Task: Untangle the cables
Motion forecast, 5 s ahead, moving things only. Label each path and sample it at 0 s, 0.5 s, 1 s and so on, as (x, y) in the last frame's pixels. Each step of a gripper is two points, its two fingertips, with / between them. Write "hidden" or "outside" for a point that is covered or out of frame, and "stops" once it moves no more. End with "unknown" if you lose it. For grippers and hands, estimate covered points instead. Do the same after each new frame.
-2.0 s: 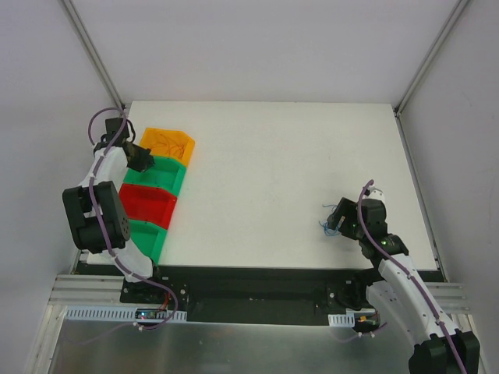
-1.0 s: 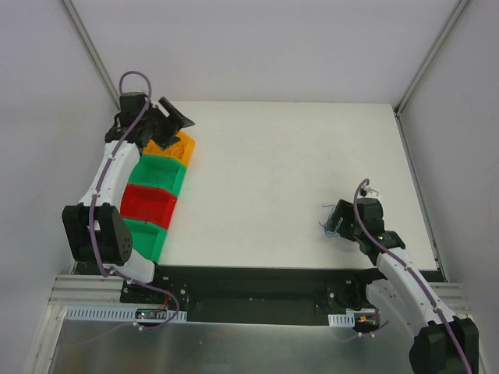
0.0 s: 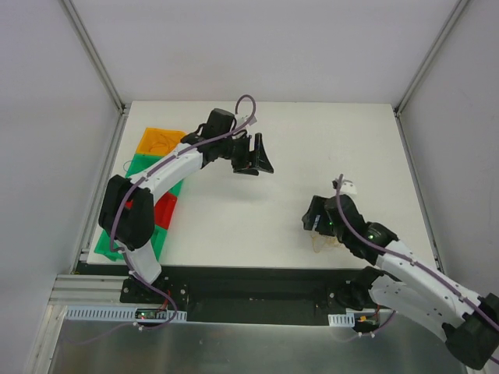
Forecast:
blue cable: hidden hidden (307, 225) (308, 225) (309, 224) (309, 224) (309, 224) (332, 210) (340, 189) (336, 215) (316, 224)
blue cable: hidden hidden (309, 224) (309, 223) (310, 222) (310, 222) (310, 222) (331, 209) (341, 188) (334, 217) (315, 224)
yellow cable bundle: (327, 238) (308, 236) (291, 232) (287, 231) (287, 232) (287, 234) (287, 234) (288, 235) (288, 234) (287, 229) (287, 229)
robot's left gripper: (260, 173)/(274, 170) (276, 188)/(289, 186) (280, 192)/(291, 191) (295, 220)/(302, 220) (295, 232)/(303, 232) (295, 236)/(302, 236) (296, 236)/(302, 236) (296, 237)/(302, 237) (294, 237)/(302, 237) (294, 194)/(307, 203) (302, 199)/(310, 209)
robot's right gripper: (305, 218)/(325, 221) (309, 230)/(326, 233) (298, 222)/(315, 224) (315, 223)/(324, 227) (310, 230)/(316, 233) (307, 225)/(314, 228) (311, 224)/(311, 224) (343, 174)/(343, 174) (372, 143)/(372, 143) (345, 189)/(345, 189) (314, 199)/(314, 199)

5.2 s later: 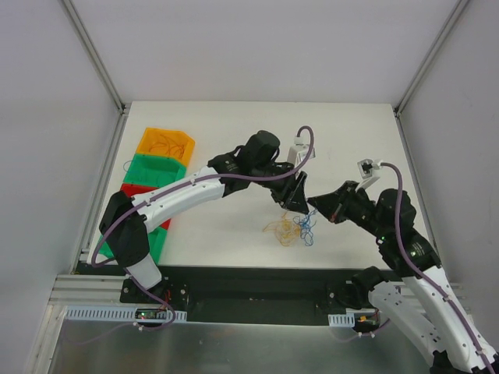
blue cable: (306, 227) (304, 226) (302, 221) (299, 215) (300, 208) (296, 204) (304, 207) (309, 211) stops
blue cable: (306, 227) (304, 228) (301, 224) (298, 219) (300, 213) (295, 210) (305, 210) (313, 210) (311, 213) stops
robot's left gripper: (305, 205)/(310, 211) (304, 205)/(304, 206) (303, 202)/(304, 203) (303, 202)/(303, 203) (300, 194)/(300, 195) (300, 193)/(300, 194) (284, 180)/(284, 181) (197, 120)/(198, 121) (255, 180)/(273, 191) (297, 201)/(307, 206) (294, 194)/(305, 199)
robot's right gripper: (309, 199)/(309, 199) (304, 203)/(305, 203) (303, 196)/(307, 196) (287, 197)/(295, 197) (310, 215)/(322, 215) (289, 216)/(305, 214) (313, 205)/(313, 205) (322, 219)/(328, 221) (319, 212)/(325, 214) (323, 217)/(342, 222) (322, 221)/(342, 226)

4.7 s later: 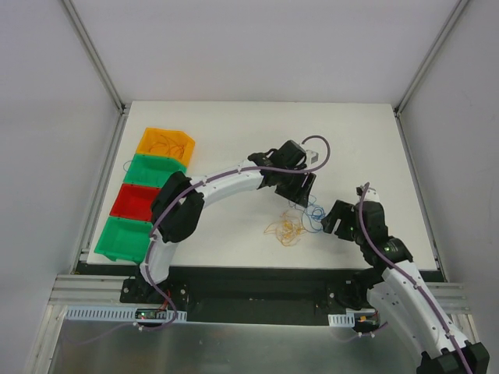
blue cable: (310, 213) (310, 212) (307, 209) (301, 196) (299, 175) (291, 175) (273, 137) (243, 123) (216, 132) (190, 147) (165, 153)
blue cable: (314, 214) (314, 214) (310, 214) (301, 208) (296, 201) (289, 197) (294, 176) (306, 186) (304, 192) (298, 195) (295, 196)
robot's left gripper: (294, 199)/(306, 205) (294, 197)/(302, 201) (295, 202)/(296, 202) (305, 176)/(306, 176) (306, 151)/(307, 151) (298, 150)/(299, 151) (272, 108)/(273, 108) (222, 81)/(223, 81) (199, 130)/(200, 130) (160, 142)/(161, 142) (152, 143)/(154, 143)
robot's right gripper: (323, 221)/(343, 226) (321, 225)/(340, 230) (317, 224)/(338, 229) (311, 193)/(331, 197) (304, 193)/(323, 188) (298, 162)/(320, 162) (284, 183)/(306, 187) (305, 190)/(328, 195) (303, 205)/(326, 207) (306, 221)/(329, 221) (307, 217)/(330, 217)

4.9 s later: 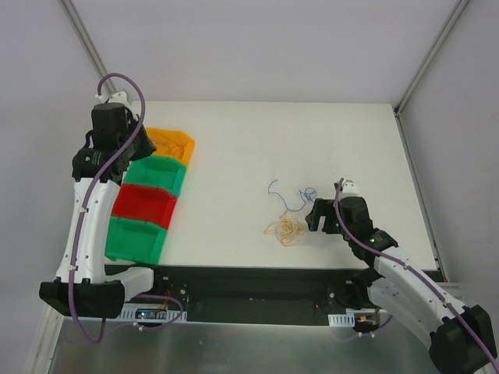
blue cable: (165, 153) (161, 157) (158, 162) (154, 166) stops
blue cable: (295, 196) (295, 196) (295, 196) (295, 196) (295, 196) (295, 196) (295, 196) (295, 196) (295, 196) (290, 196) (286, 188)
robot's left gripper: (151, 145)/(152, 144) (150, 140)/(151, 139) (141, 146)/(142, 146) (140, 165)/(141, 165) (131, 166)/(148, 152) (196, 158)/(212, 151) (248, 189)/(261, 187) (248, 187)/(260, 185) (247, 186)/(260, 184) (248, 187)/(261, 185) (249, 193)/(263, 190)
robot's right gripper: (307, 217)/(330, 217) (307, 217)/(330, 217) (308, 216)/(330, 216) (307, 217)/(330, 216) (307, 217)/(330, 217) (308, 218)/(330, 218) (311, 201)/(334, 206) (300, 197)/(313, 204) (300, 187)/(314, 191) (302, 188)/(302, 188) (294, 178)/(294, 178)

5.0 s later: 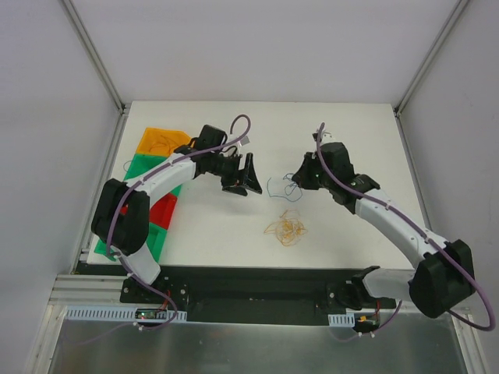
blue cable: (285, 188) (279, 195) (272, 198) (266, 194) (259, 192) (253, 189) (251, 191) (262, 187) (256, 183) (256, 186) (216, 156)
robot's left gripper: (249, 193)/(262, 191) (265, 187)/(272, 193) (276, 201)/(276, 201) (261, 183)/(261, 183) (255, 187)/(256, 187) (256, 188)/(256, 188) (257, 188)/(257, 188) (247, 182)/(248, 182) (226, 165)/(227, 165) (241, 179)/(241, 179) (198, 149)/(200, 149)
robot's right gripper: (293, 177)/(293, 177) (284, 174)/(284, 174) (280, 177)/(280, 177) (298, 176)/(310, 179) (288, 172)/(301, 177) (262, 167)/(272, 171) (261, 173)/(261, 173) (331, 169)/(331, 169) (330, 192)/(330, 192) (299, 193)/(301, 194) (299, 215)/(309, 214)

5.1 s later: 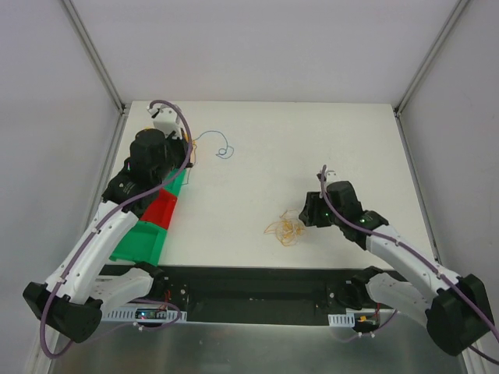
blue cable: (210, 150) (187, 151) (162, 160) (156, 162) (160, 162) (164, 161) (159, 156) (147, 162) (152, 165) stops
robot's left gripper: (190, 146)/(191, 146) (137, 142)/(138, 142) (136, 156)/(137, 155) (136, 161)/(136, 160) (137, 166)/(138, 165) (140, 142)/(141, 142) (127, 138)/(128, 139) (135, 148)/(135, 149) (154, 157)/(155, 158) (155, 169)/(156, 169) (137, 159)/(159, 169)

